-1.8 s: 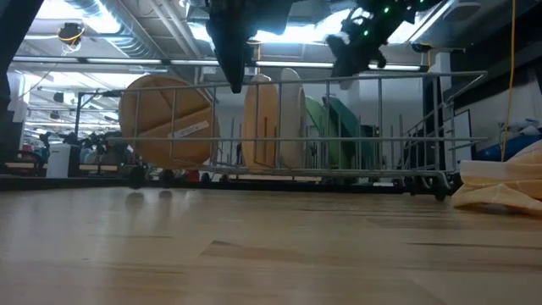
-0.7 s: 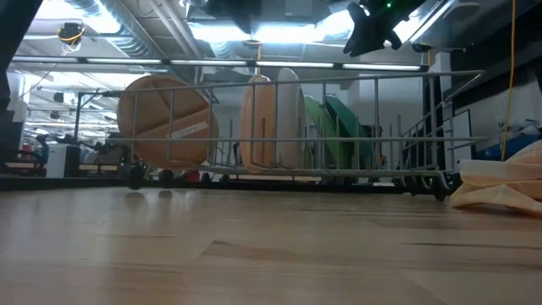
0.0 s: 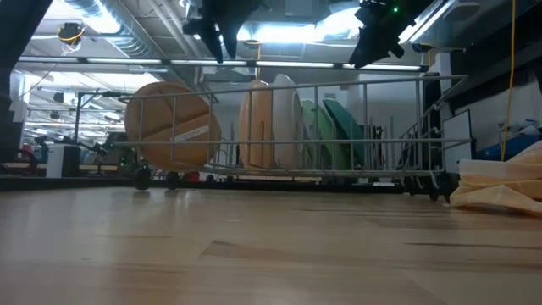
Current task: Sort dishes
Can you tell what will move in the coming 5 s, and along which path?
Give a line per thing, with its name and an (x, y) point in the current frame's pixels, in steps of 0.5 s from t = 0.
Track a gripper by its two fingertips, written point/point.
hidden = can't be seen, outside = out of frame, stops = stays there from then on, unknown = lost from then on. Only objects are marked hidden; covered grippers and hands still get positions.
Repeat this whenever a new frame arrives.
orange divided plate with label: (173, 126) (173, 126) (172, 127) (172, 127) (171, 126) (170, 126) (170, 126) (172, 124) (177, 120) (183, 115) (188, 111)
grey wire dish rack: (287, 136) (287, 136) (287, 136) (287, 135) (288, 135) (288, 135) (288, 135) (288, 135) (291, 134) (297, 132) (301, 131)
robot's left gripper: (221, 63)/(232, 59) (216, 69)/(227, 65) (202, 93)/(211, 88) (197, 99)/(206, 94) (196, 100)/(205, 94) (196, 99)/(205, 93) (196, 100)/(205, 94) (188, 108)/(197, 102) (198, 98)/(201, 95) (207, 87)/(210, 84) (211, 87)/(215, 84)
robot's right gripper: (350, 63)/(355, 67) (350, 64)/(356, 68) (357, 71)/(362, 74) stops

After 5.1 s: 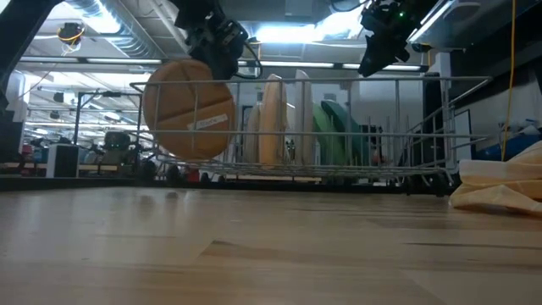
orange divided plate with label: (189, 110) (192, 110) (192, 109) (192, 108) (191, 107) (190, 106) (191, 99) (196, 89) (205, 86) (212, 92) (215, 97)
robot's left gripper: (214, 86)/(217, 83) (215, 86)/(218, 83) (215, 85)/(218, 82) (215, 85)/(218, 82) (215, 85)/(218, 82) (217, 80)/(220, 77) (219, 76)/(223, 73) (231, 72)/(235, 70) (243, 79)/(246, 78) (247, 85)/(248, 84) (247, 90)/(248, 90)
robot's right gripper: (359, 73)/(364, 76) (361, 78)/(366, 81) (374, 93)/(376, 99) (373, 117)/(374, 119) (371, 135)/(373, 137) (369, 150)/(370, 151) (368, 151)/(369, 152) (369, 162)/(370, 163) (364, 164)/(365, 165) stops

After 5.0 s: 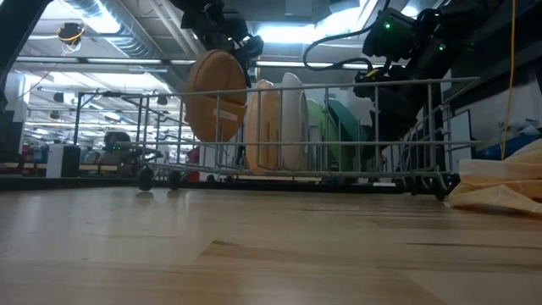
orange divided plate with label: (215, 97) (220, 99) (223, 101) (221, 107) (218, 114) (216, 120) stops
robot's left gripper: (247, 90)/(248, 90) (249, 95)/(250, 95) (248, 99)/(250, 98) (239, 111)/(242, 110) (237, 112)/(242, 111) (236, 113)/(247, 109) (226, 113)/(238, 109) (233, 110)/(245, 105) (229, 99)/(240, 94) (210, 45)/(219, 37) outside
robot's right gripper: (364, 165)/(365, 165) (364, 165)/(364, 165) (364, 165)/(365, 165) (364, 165)/(365, 165) (364, 165)/(365, 165) (364, 165)/(365, 165) (357, 148)/(358, 148) (357, 147)/(358, 148) (361, 135)/(362, 136) (358, 45)/(359, 48) outside

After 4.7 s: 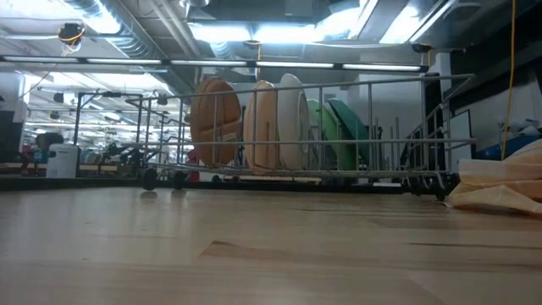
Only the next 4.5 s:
robot's left gripper: (192, 2)/outside outside (188, 22)/(189, 5) (152, 22)/(148, 2) (146, 44)/(142, 26) (147, 73)/(145, 56) (144, 86)/(141, 73) stops
robot's right gripper: outside outside (424, 56)/(424, 61) (446, 58)/(446, 62) (450, 87)/(450, 92) (463, 105)/(463, 111) (485, 127)/(485, 132) stops

